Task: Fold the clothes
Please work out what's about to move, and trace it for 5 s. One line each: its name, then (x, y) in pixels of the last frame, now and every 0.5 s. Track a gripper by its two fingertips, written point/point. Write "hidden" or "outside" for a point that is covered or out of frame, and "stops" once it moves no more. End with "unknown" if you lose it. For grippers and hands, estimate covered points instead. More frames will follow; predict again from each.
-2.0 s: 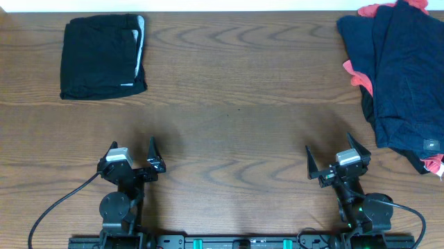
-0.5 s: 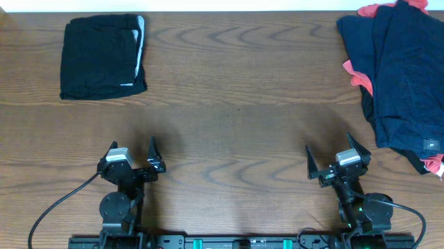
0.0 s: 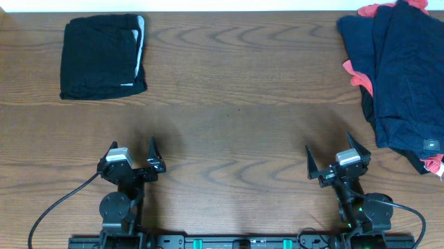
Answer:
robot's left gripper: (117, 143)/(152, 138) (117, 143)/(152, 138) (117, 143)/(152, 138) (117, 143)/(152, 138) (111, 143)/(147, 136) (104, 122)/(144, 116) (114, 96)/(154, 94) (143, 102)/(175, 99) (171, 95)/(201, 97) (179, 91)/(210, 96) (181, 87)/(210, 91)
robot's right gripper: (308, 147)/(345, 134) (308, 147)/(345, 134) (308, 147)/(345, 134) (310, 146)/(348, 134) (323, 136)/(365, 129) (337, 109)/(386, 101) (320, 66)/(361, 51) (323, 68)/(359, 64) (383, 89)/(413, 99) (390, 113)/(415, 125) (393, 120)/(393, 120)

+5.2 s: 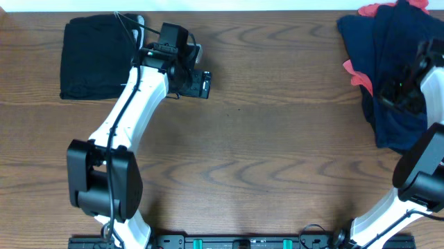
navy blue shorts: (412, 77) (390, 62) (318, 69) (266, 76) (243, 95) (237, 100) stops
robot's left gripper: (182, 85)/(209, 89) (156, 59)/(189, 63) (100, 70)/(137, 67) (88, 75)/(125, 70) (86, 75)/(124, 70) (95, 91)/(131, 86) (143, 133)/(173, 129) (160, 159)/(180, 155) (160, 165)/(178, 159) (161, 170)/(178, 163) (176, 166)/(178, 165)
robot's right gripper: (388, 107)/(388, 107) (321, 46)/(321, 46) (216, 76)/(216, 76) (189, 115)/(189, 115) (169, 149)/(185, 133) (236, 111)/(263, 100) (278, 123)/(306, 120) (282, 148)/(307, 148) (281, 155)/(304, 157) (282, 155)/(305, 157) (290, 155)/(293, 155)

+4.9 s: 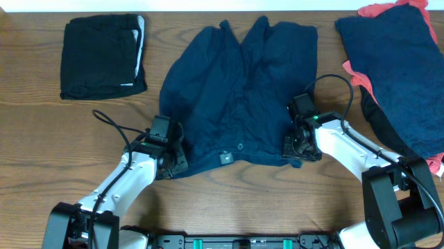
navy blue shorts: (238, 100) (241, 94) (248, 77) (246, 115) (250, 121) (258, 98) (259, 85) stops
robot's left gripper: (170, 167)/(183, 162) (176, 147)/(176, 146) (158, 69)/(159, 69) (120, 87)/(121, 87) (150, 86)/(151, 86) (185, 39)/(185, 38) (184, 25)/(202, 19) (168, 43)/(199, 38) (159, 100)/(193, 99) (154, 123)/(187, 120) (137, 122)/(170, 116)
robot's right gripper: (286, 155)/(302, 157) (298, 147)/(298, 147) (347, 61)/(347, 61) (373, 84)/(373, 84) (358, 86)/(358, 86) (335, 37)/(335, 37) (305, 25)/(315, 26) (282, 32)/(309, 33) (284, 69)/(313, 71) (238, 115)/(259, 111) (233, 139)/(246, 137)

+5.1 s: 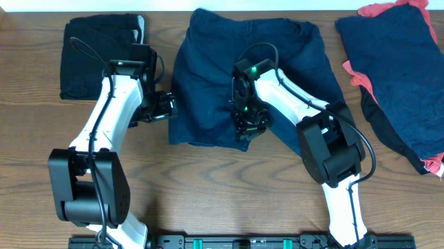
navy blue shorts: (257, 83) (257, 83) (257, 83) (257, 83) (266, 71) (279, 69) (282, 69) (282, 71) (281, 77) (276, 98) (276, 98)
robot's left gripper: (138, 122)/(171, 116) (144, 128)/(175, 121) (143, 112)/(175, 106) (138, 85)/(172, 82) (138, 80)/(172, 79) (138, 77)/(172, 80) (117, 75)/(153, 75) (89, 68)/(126, 64) (86, 66)/(124, 63) (89, 77)/(126, 74) (136, 69)/(168, 74)
robot's right gripper: (238, 141)/(247, 140) (252, 143)/(253, 142) (251, 103)/(269, 100) (245, 103)/(268, 97) (262, 95)/(288, 86) (284, 86)/(310, 76) (224, 68)/(250, 50) (219, 94)/(242, 79) (224, 126)/(244, 108) (218, 155)/(237, 138) (255, 81)/(283, 69)

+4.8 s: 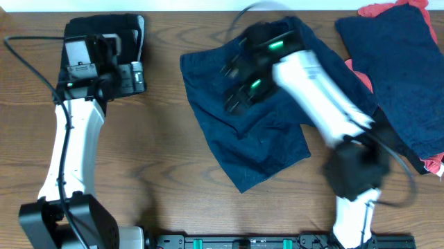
navy blue shorts: (276, 98) (276, 98) (276, 98) (274, 101) (247, 113) (224, 129) (221, 133) stops
robot's left gripper: (107, 72)/(142, 72) (159, 66)/(187, 71) (174, 63)/(199, 67) (191, 66)/(191, 66) (155, 98)/(155, 98) (141, 132)/(143, 132) (136, 111)/(163, 109) (167, 49)/(196, 64) (184, 56)/(192, 61) (178, 47)/(180, 48) (133, 50)/(148, 53)
robot's right gripper: (229, 108)/(254, 94) (262, 82)/(291, 72) (263, 82)/(290, 71) (265, 80)/(288, 71) (265, 70)/(289, 63) (266, 89)/(290, 86) (266, 88)/(292, 85) (267, 91)/(293, 88) stops

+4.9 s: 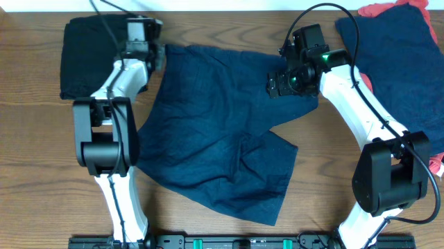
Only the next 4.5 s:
navy blue shorts: (219, 131) (219, 131) (219, 131) (219, 131) (226, 124) (242, 108) (246, 104) stops
robot's left gripper: (140, 49)/(148, 51) (123, 56)/(157, 59) (109, 77)/(147, 75) (108, 78)/(147, 75) (108, 78)/(147, 76) (110, 86)/(148, 84) (118, 118)/(155, 113) (143, 153)/(178, 151) (159, 164)/(189, 162) (177, 157)/(178, 157)
robot's right gripper: (268, 89)/(295, 85) (272, 102)/(300, 99) (242, 135)/(270, 124) (252, 140)/(280, 127) (255, 136)/(284, 125) (281, 107)/(309, 99) (281, 92)/(312, 84) (284, 139)/(318, 139) (291, 155)/(321, 159) (296, 160)/(322, 163)

